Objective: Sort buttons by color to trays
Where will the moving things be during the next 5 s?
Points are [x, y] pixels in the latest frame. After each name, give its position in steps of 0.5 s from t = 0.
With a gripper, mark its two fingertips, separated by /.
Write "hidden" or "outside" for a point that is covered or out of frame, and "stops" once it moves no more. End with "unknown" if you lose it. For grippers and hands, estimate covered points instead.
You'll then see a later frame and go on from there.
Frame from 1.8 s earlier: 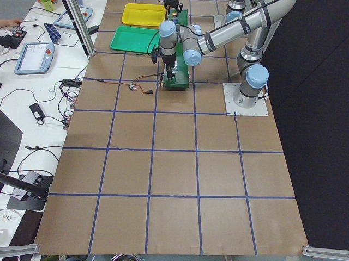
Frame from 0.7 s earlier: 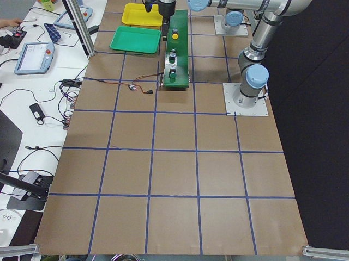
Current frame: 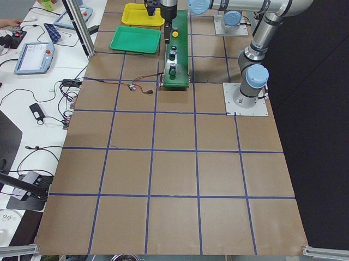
yellow-capped push button: [175, 32] [175, 30] [175, 29] [175, 27] [175, 26] [175, 24] [174, 23] [174, 21] [172, 21] [167, 20] [162, 20]
green-capped push button: [172, 52] [173, 50] [173, 48] [173, 46] [173, 44] [173, 42] [173, 41] [173, 39] [173, 37] [173, 36] [173, 34]
green-capped push button: [172, 71] [173, 68] [173, 66] [173, 64] [173, 62] [173, 60] [173, 58] [173, 56] [173, 54] [173, 52] [173, 50]
robot's right gripper: [155, 13]/[151, 12] [159, 13]/[152, 11] [169, 15]/[161, 13] [179, 19]/[169, 19] [178, 20]/[167, 19] [178, 22]/[167, 20] [180, 23]/[171, 22] [177, 23]/[173, 23] [173, 20]/[168, 19] [163, 15]/[158, 14] [161, 16]/[155, 15]

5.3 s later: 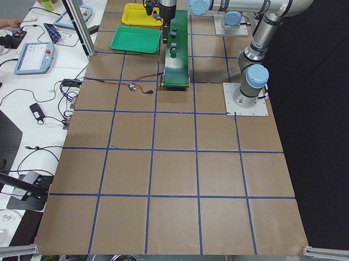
green-capped push button: [173, 33] [173, 32] [173, 30] [174, 28] [174, 27] [174, 25] [174, 24] [174, 22] [174, 21] [174, 20] [158, 18]
green-capped push button: [173, 49] [173, 47] [174, 45] [174, 43] [174, 41] [174, 40] [174, 38] [174, 37] [174, 35] [174, 34] [174, 32]
robot's right gripper: [164, 15]/[154, 13] [173, 16]/[162, 14] [180, 19]/[169, 19] [181, 20]/[170, 19] [181, 20]/[170, 19] [181, 20]/[170, 19] [181, 21]/[170, 20] [181, 21]/[170, 20] [180, 21]/[171, 20] [177, 22]/[173, 21] [168, 22]/[164, 21]

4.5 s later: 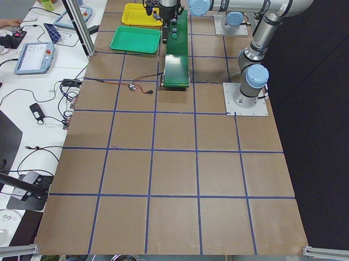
green-capped push button: [174, 20] [158, 18] [142, 17] [137, 23] [132, 29] [128, 35] stops
green-capped push button: [174, 34] [174, 32] [174, 30] [174, 29] [174, 27] [174, 25] [174, 24] [173, 23] [165, 22] [158, 21] [147, 30]
robot's right gripper: [177, 22]/[173, 21] [168, 22]/[164, 21] [145, 19]/[141, 18] [141, 19]/[135, 17] [150, 19]/[138, 17] [167, 17]/[156, 16] [183, 20]/[172, 19] [183, 22]/[172, 22] [180, 25]/[173, 24] [171, 25]/[166, 24] [148, 25]/[143, 23]

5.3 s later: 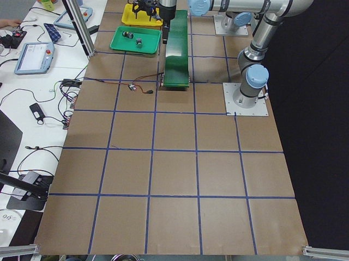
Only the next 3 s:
robot's right gripper: [150, 23]/[138, 21] [158, 11]/[145, 9] outside outside outside outside outside

